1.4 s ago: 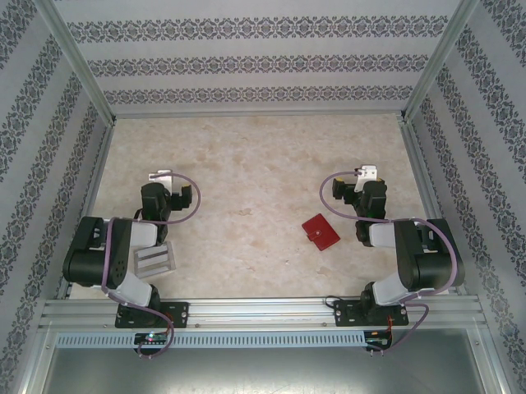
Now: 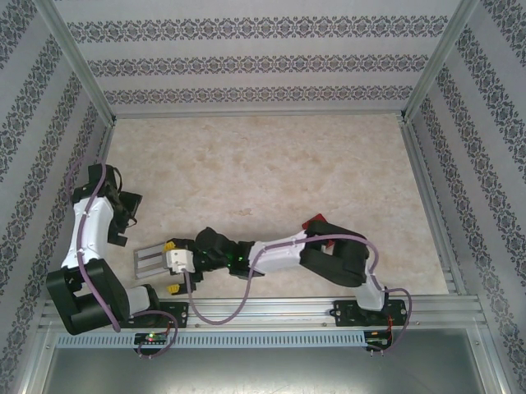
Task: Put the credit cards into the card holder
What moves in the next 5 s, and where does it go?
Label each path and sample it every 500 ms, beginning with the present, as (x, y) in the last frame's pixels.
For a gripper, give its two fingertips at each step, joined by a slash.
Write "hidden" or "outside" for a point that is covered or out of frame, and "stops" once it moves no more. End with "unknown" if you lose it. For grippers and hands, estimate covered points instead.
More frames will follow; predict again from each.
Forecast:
clear plastic card stand: (154, 259) (154, 259) (166, 237) (202, 214) (237, 200) (239, 200) (239, 200) (240, 200) (245, 197) (249, 193) (252, 187)
orange credit card: (152, 256) (152, 256) (159, 239) hidden (235, 197) (237, 198) (237, 198) (238, 197) (244, 193) (248, 189) (251, 183)
robot's left gripper: (125, 237)/(136, 208) (128, 240)/(137, 211) (125, 236)/(137, 206) (137, 231)/(150, 202) (170, 214)/(189, 195) (208, 213)/(234, 207) (213, 205)/(238, 200) (225, 186)/(250, 184) (222, 179)/(249, 178) (217, 212)/(244, 214) (237, 204)/(262, 205)
robot's right gripper: (168, 285)/(165, 253) (160, 275)/(159, 252) (164, 250)/(168, 235) (202, 217)/(213, 208) (221, 208)/(243, 200) (271, 200)/(299, 195) (323, 208)/(350, 215) (311, 236)/(333, 244) (310, 233)/(334, 239) (291, 222)/(316, 221) (301, 213)/(328, 214)

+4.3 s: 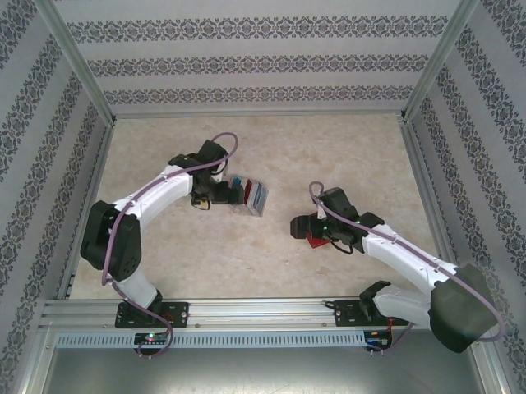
clear plastic card stand: (248, 195) (251, 190) (253, 184) stops
red card holder wallet: (318, 231) (317, 231) (316, 231) (298, 229) (286, 229) (275, 228) (266, 227) (263, 227) stops
orange credit card: (247, 191) (250, 185) (252, 180) stops
robot's left gripper: (210, 201)/(238, 201) (226, 209)/(252, 211) (239, 192)/(264, 193) (225, 213)/(250, 215) (224, 223)/(249, 224) (221, 226)/(247, 225) (207, 232)/(232, 227) (231, 233)/(248, 228) (244, 231)/(251, 229) (248, 227)/(249, 227) (252, 224)/(252, 224)
robot's right gripper: (295, 228)/(320, 228) (295, 219)/(320, 218) (315, 217)/(341, 222) (293, 237)/(310, 238) (253, 239)/(268, 240) (284, 227)/(305, 230) (262, 232)/(280, 232) (269, 229)/(282, 230) (259, 236)/(267, 237) (268, 225)/(279, 226) (259, 222)/(270, 223)

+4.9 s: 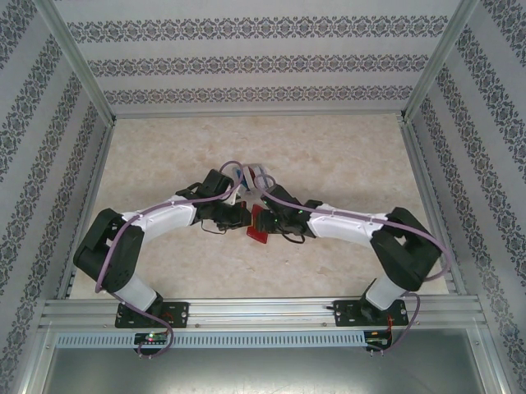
red card holder wallet: (260, 224) (260, 229) (260, 233) (259, 229) (255, 229) (253, 229) (254, 230) (249, 230) (242, 227) (236, 225) (232, 223)
robot's left gripper: (252, 224)/(252, 224) (254, 225)/(254, 225) (247, 233)/(257, 230) (243, 232)/(258, 227) (242, 230)/(258, 226) (240, 232)/(251, 230) (243, 232)/(243, 232) (232, 231)/(232, 231) (220, 224)/(220, 224) stops
robot's right gripper: (260, 223)/(271, 224) (268, 222)/(268, 222) (274, 229)/(275, 229) (269, 217)/(270, 217) (266, 217)/(267, 217) (267, 216)/(268, 216) (280, 218)/(286, 219) (266, 196)/(283, 195) (244, 181)/(261, 176) (254, 182)/(268, 176) (260, 173)/(269, 167)

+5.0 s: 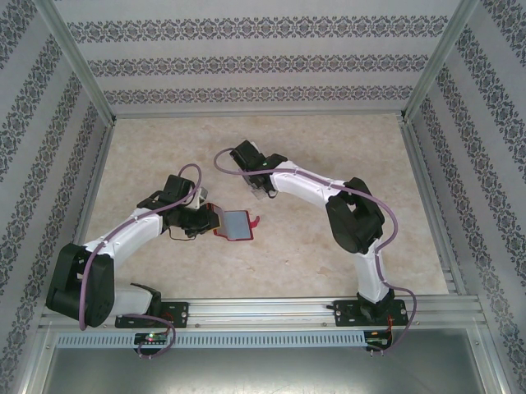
red card holder wallet: (232, 223) (234, 225) (239, 227) (240, 230) (239, 230) (239, 230) (241, 229) (242, 230) (242, 230) stops
orange credit card: hidden hidden hidden (261, 217) (249, 229) (243, 230) (240, 227) (237, 228) (236, 229) (238, 229) (241, 228)
robot's left gripper: (220, 225)/(220, 225) (223, 226)/(223, 226) (230, 229)/(232, 228) (220, 232)/(226, 229) (207, 237)/(214, 235) (214, 239)/(214, 239) (215, 239)/(215, 239) (217, 239)/(217, 239) (219, 239)/(219, 239) (221, 239)/(221, 239) (223, 239)/(223, 239)
robot's right gripper: (260, 173)/(269, 167) (262, 173)/(263, 173) (272, 176)/(273, 176) (269, 218)/(270, 218) (253, 227)/(253, 228) (251, 227)/(251, 227) (247, 227)/(248, 227) (247, 228)/(248, 228) (244, 231)/(246, 232) stops

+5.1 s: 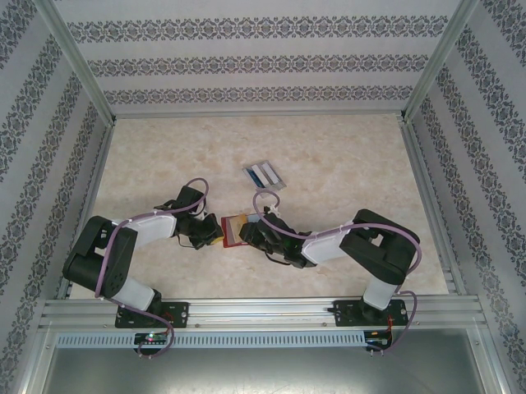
red card holder wallet: (247, 230) (250, 232) (251, 234) (255, 235) (258, 238) (259, 239) stops
orange credit card: (242, 228) (243, 231) (246, 235) (248, 236) (247, 240) stops
robot's left gripper: (223, 239)/(223, 239) (224, 238)/(224, 238) (226, 238)/(226, 238) (231, 239)/(231, 238) (232, 238)/(232, 238) stops
robot's right gripper: (242, 231)/(248, 234) (244, 234)/(254, 236) (250, 227)/(262, 227) (250, 235)/(261, 233) (245, 242)/(255, 239) (246, 239)/(258, 236) (265, 240)/(280, 238) (265, 243)/(279, 242) (255, 242)/(267, 242) (232, 243)/(241, 243) (261, 226)/(275, 226)

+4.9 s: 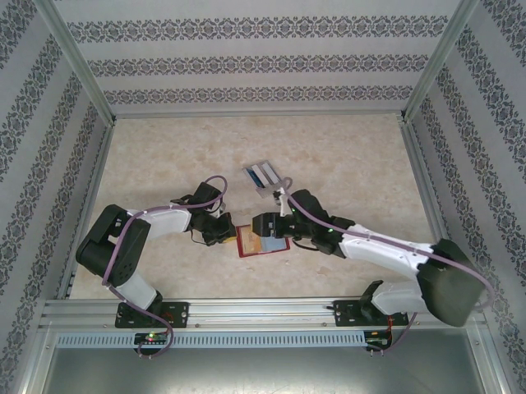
robot's right gripper: (251, 225)/(264, 225) (272, 243)/(285, 243) (272, 241)/(278, 241) (270, 238)/(273, 238) (256, 234)/(259, 234) (251, 237)/(256, 237) (242, 240)/(262, 236) (245, 244)/(261, 239) (251, 241)/(261, 238) (248, 242)/(260, 239) (248, 244)/(256, 242)

